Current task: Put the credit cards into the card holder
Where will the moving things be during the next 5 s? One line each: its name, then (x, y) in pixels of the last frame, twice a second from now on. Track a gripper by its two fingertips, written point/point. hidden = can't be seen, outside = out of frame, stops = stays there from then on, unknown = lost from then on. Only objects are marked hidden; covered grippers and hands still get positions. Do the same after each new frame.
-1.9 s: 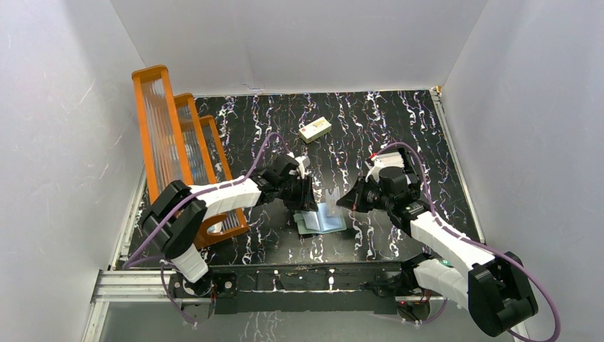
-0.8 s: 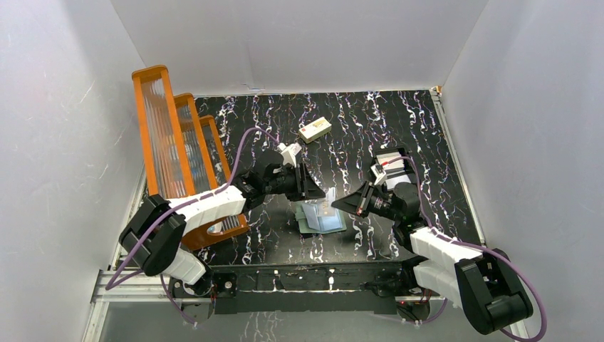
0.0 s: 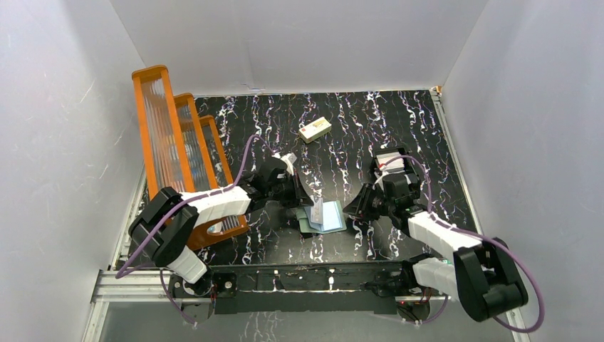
silver credit card: (316, 213) (314, 216) (312, 219) (311, 220) (312, 221) (313, 221) (315, 220) (317, 220) (321, 219) (327, 218) (328, 218)
robot's left gripper: (313, 203)/(313, 203) (306, 211)/(307, 210) (307, 211)/(308, 210) (307, 211)/(308, 210) (307, 213)/(308, 213) (308, 212)/(309, 211) (311, 213)/(315, 211) (307, 212)/(314, 209) (314, 213)/(319, 211) (320, 215)/(325, 213) (313, 213)/(318, 212)

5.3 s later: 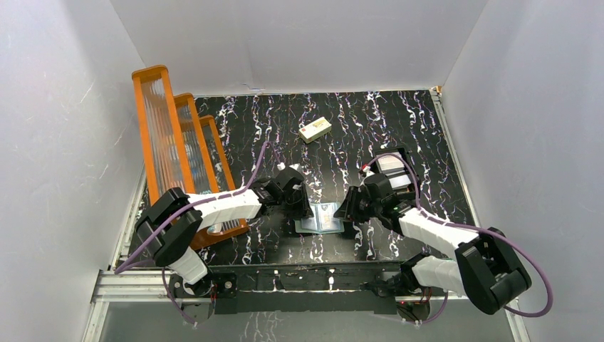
silver credit card: (328, 217) (322, 215) (316, 213) (310, 214) hidden hidden hidden hidden hidden hidden hidden
robot's left gripper: (308, 215)/(313, 214) (304, 220)/(308, 220) (304, 220)/(308, 220) (305, 220)/(309, 219) (298, 209)/(303, 208) (298, 205)/(305, 203) (299, 196)/(310, 197) (296, 190)/(308, 192) (297, 191)/(309, 193) stops
robot's right gripper: (334, 215)/(340, 216) (328, 212)/(331, 213) (325, 211)/(328, 212) (317, 208)/(319, 209) (314, 211)/(316, 213) (315, 208)/(318, 210) (363, 169)/(371, 172) (390, 165)/(396, 174) (389, 164)/(392, 173) (389, 164)/(390, 169) (395, 163)/(395, 165)

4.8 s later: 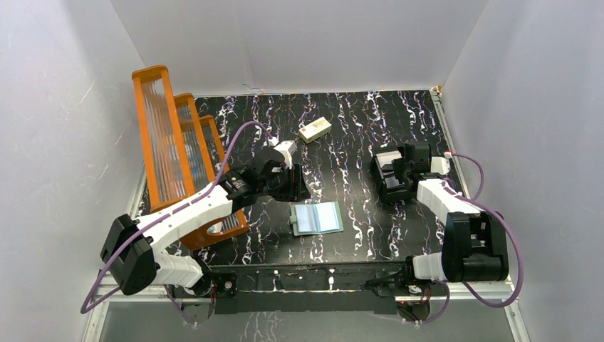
robot's left gripper: (299, 194)/(310, 195) (299, 196)/(309, 197) (299, 196)/(309, 197) (298, 199)/(308, 199) (297, 199)/(307, 199) (292, 198)/(303, 197) (294, 201)/(305, 199) stops
robot's right gripper: (395, 164)/(395, 165) (395, 166)/(395, 166) (398, 167)/(398, 167) (400, 173)/(400, 173) (399, 175)/(399, 175) (391, 176)/(391, 176) (395, 178)/(408, 187) (393, 176)/(410, 182) (390, 182)/(408, 183) stops

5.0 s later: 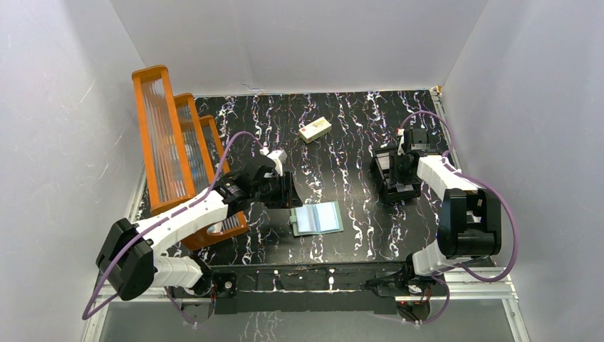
robot's right gripper: (392, 183)/(404, 183) (389, 180)/(404, 181) (392, 156)/(401, 166) (388, 162)/(392, 174) (388, 162)/(389, 167) (393, 158)/(394, 161) (391, 161)/(393, 170) (391, 164)/(391, 165) (393, 165)/(393, 165) (397, 166)/(397, 166) (404, 152)/(404, 152)

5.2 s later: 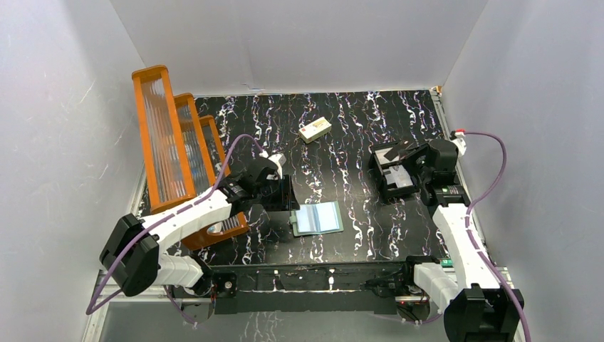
black credit card: (396, 150) (358, 170) (329, 201) (322, 207) (321, 214) (319, 213) (319, 217) (320, 221) (318, 219) (316, 215) (314, 216)
robot's right gripper: (400, 152)/(400, 152) (362, 173)/(362, 173) (332, 202)/(332, 202) (327, 208)/(327, 208) (326, 213)/(326, 213) (324, 212)/(324, 212) (326, 219)/(326, 219) (325, 219)/(325, 219) (323, 215)/(323, 215) (322, 213)/(322, 213) (316, 215)/(316, 215)

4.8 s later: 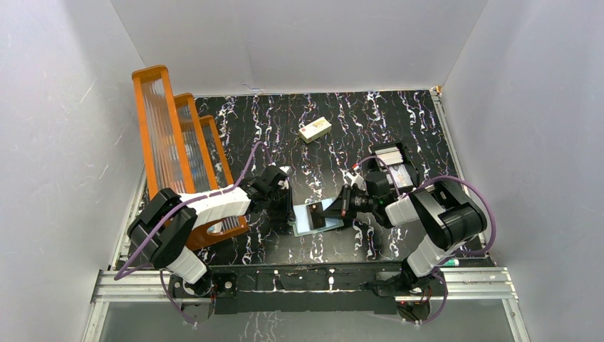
robot's left gripper: (292, 218)/(295, 218) (292, 218)/(295, 218) (288, 216)/(293, 216) (292, 210)/(298, 210) (298, 208)/(305, 209) stops
robot's right gripper: (321, 214)/(321, 214) (313, 216)/(313, 216) (310, 216)/(313, 217) (320, 203)/(327, 204) (371, 164)/(378, 170) (392, 159)/(397, 168) (388, 159)/(391, 168) (388, 160)/(389, 162) (391, 159)/(391, 159) stops

